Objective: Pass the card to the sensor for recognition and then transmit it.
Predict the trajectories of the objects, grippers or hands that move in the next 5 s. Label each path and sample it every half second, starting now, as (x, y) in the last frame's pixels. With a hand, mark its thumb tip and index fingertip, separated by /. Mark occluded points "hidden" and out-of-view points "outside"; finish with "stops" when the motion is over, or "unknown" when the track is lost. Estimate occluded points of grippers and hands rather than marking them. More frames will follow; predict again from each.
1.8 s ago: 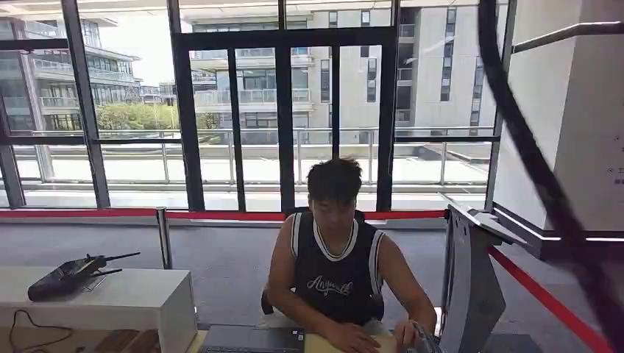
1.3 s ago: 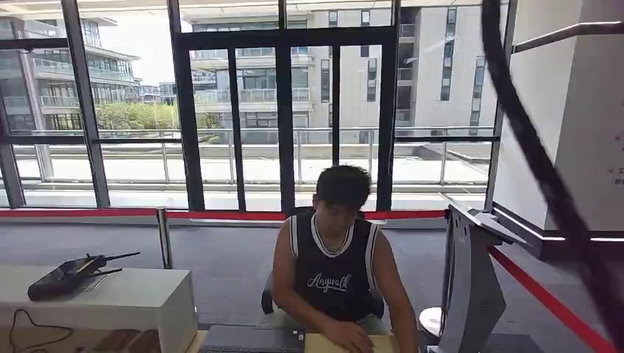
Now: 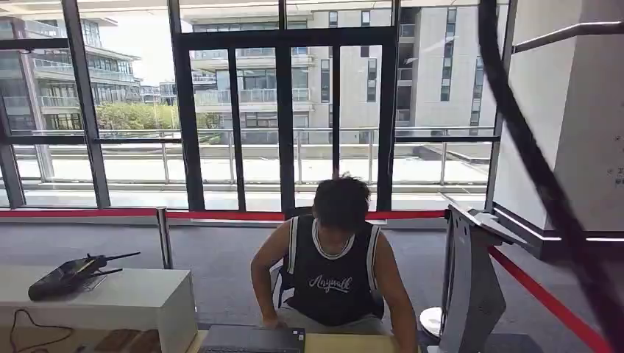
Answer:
human hand on the right: outside outside outside (394, 333)/(409, 344) outside outside outside (400, 344)/(409, 350) (390, 348)/(399, 352) (383, 346)/(392, 352) (376, 346)/(383, 352)

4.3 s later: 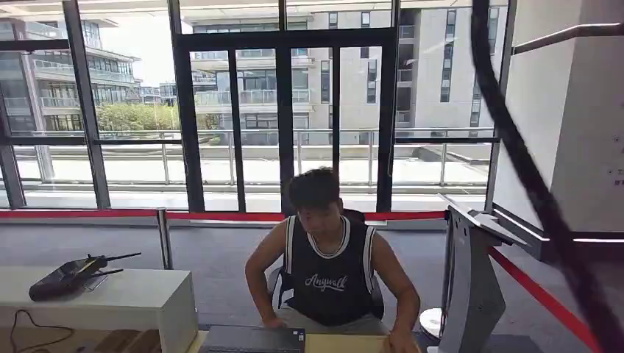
human hand on the right: (386, 346)/(396, 352) (377, 346)/(385, 352) (373, 347)/(381, 352) (369, 347)/(376, 352) (370, 348)/(377, 352) (371, 348)/(379, 352) (373, 348)/(380, 352) (374, 348)/(381, 352) (378, 344)/(392, 348) (385, 336)/(397, 342) (382, 335)/(391, 342)
right robot hand: outside outside outside outside outside outside outside outside (402, 334)/(411, 306) (406, 319)/(416, 295) outside

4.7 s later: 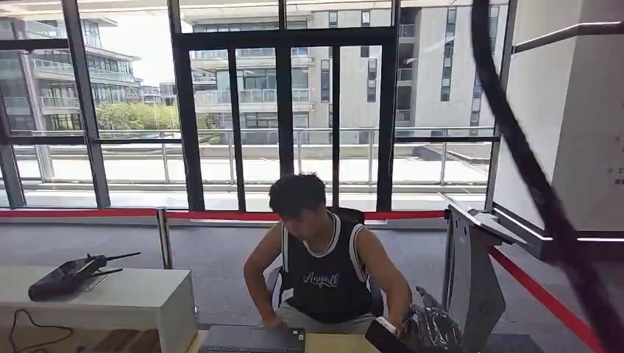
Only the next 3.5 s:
human hand on the left: (286, 326)/(278, 331) (277, 325)/(268, 334) (268, 325)/(258, 337) (283, 297)/(280, 308) (324, 274)/(329, 283) (345, 314)/(344, 324) (354, 347)/(349, 352) outside
human hand on the right: (388, 332)/(397, 338) (379, 338)/(387, 344) (369, 344)/(378, 349) (359, 346)/(367, 352) (348, 333)/(353, 342) (341, 316)/(342, 328) outside outside

